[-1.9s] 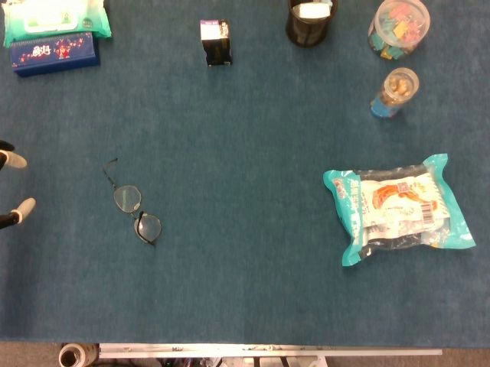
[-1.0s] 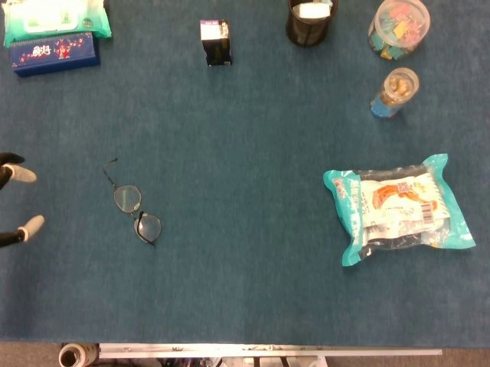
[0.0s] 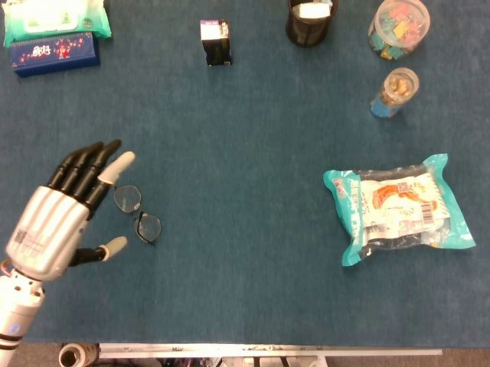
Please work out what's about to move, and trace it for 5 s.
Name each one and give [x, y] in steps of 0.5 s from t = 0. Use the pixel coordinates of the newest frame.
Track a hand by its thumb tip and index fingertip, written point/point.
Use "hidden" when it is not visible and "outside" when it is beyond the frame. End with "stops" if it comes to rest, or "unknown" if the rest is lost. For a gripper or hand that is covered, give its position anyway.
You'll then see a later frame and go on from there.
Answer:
five-fingered robot hand: [125, 240]/[132, 155] [148, 231]/[160, 151] [158, 226]/[175, 149] [155, 219]/[171, 141] [149, 212]/[163, 135] [149, 205]/[162, 129] [151, 200]/[162, 125] [150, 197]/[163, 123] [152, 195]/[165, 122] [149, 195]/[161, 122] [137, 195]/[144, 121]

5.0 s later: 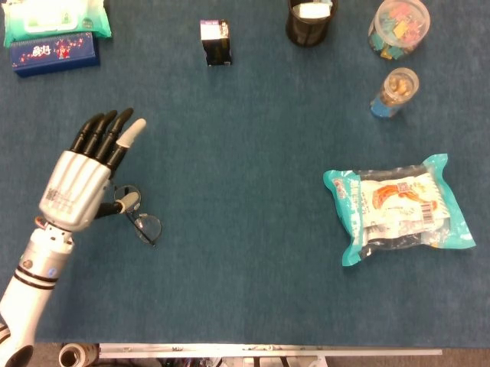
five-fingered robot hand: [137, 195]/[144, 121] [132, 197]/[138, 148] [137, 202]/[142, 148] [137, 202]/[145, 147] [137, 201]/[148, 146] [137, 202]/[149, 146] [137, 203]/[147, 147] [98, 180]/[92, 109] [93, 156]/[85, 78] [106, 148]/[105, 70] [116, 151]/[119, 73]

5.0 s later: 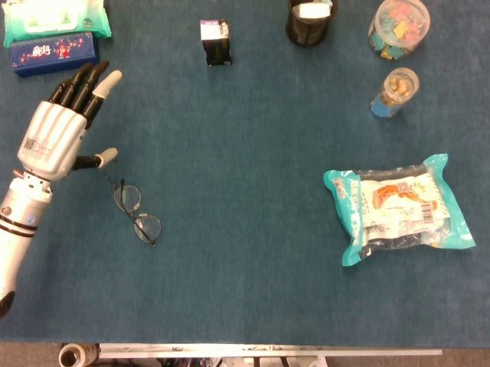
thin-framed eyeglasses: [136, 209] [136, 212] [135, 213] [135, 214] [137, 214] [138, 215] [138, 216] [137, 215] [138, 215] stops
five-fingered robot hand: [116, 151]/[119, 73] [119, 168]/[126, 94] [120, 182]/[131, 110] [127, 192]/[140, 123] [137, 199]/[150, 132] [144, 206]/[158, 139] [148, 210]/[164, 144] [147, 212]/[165, 147] [132, 204]/[149, 139] [131, 206]/[149, 142] [133, 209]/[153, 146]

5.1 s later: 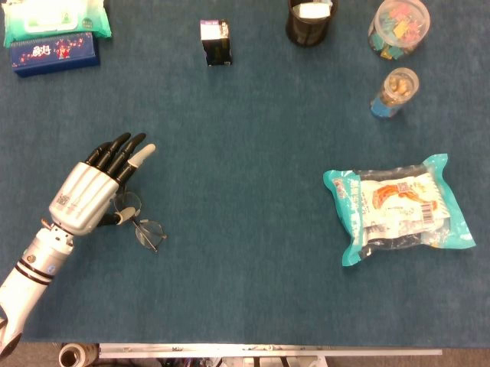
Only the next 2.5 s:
five-fingered robot hand: [134, 210]/[154, 147] [136, 212]/[155, 148] [136, 212]/[157, 151] [117, 206]/[131, 142] [62, 204]/[63, 149] [25, 209]/[21, 177]

